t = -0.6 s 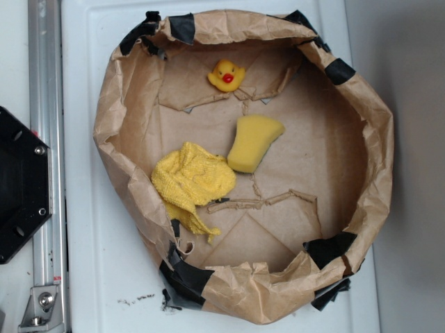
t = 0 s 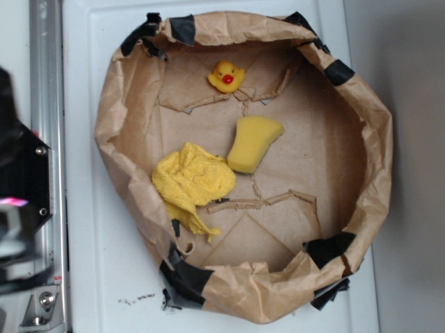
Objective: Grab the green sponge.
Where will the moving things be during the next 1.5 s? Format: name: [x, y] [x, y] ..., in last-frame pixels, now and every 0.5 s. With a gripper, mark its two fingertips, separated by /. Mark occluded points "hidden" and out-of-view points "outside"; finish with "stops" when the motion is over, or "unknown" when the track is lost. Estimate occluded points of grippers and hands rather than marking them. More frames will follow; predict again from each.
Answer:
black robot gripper: outside [152, 129]/[189, 196] [224, 114]/[268, 170] [234, 135]/[262, 171]

